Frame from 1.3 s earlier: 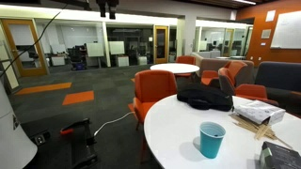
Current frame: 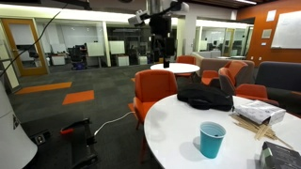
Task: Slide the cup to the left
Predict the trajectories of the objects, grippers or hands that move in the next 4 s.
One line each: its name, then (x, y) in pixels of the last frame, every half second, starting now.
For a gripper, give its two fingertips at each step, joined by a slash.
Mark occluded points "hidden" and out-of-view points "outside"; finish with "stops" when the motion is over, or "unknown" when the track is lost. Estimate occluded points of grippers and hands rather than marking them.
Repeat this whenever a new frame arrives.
teal plastic cup: (212, 139) (212, 139) (212, 139) (212, 139) (212, 139) (212, 139) (203, 133) (193, 124) (183, 116)
gripper: (166, 67)/(157, 62) (191, 96)/(180, 87) (203, 113)/(192, 103) (211, 129)/(199, 117) (212, 136)/(200, 123) (208, 135)/(203, 130) (204, 130)/(204, 130) (194, 120)/(194, 120) (178, 111)/(178, 111)

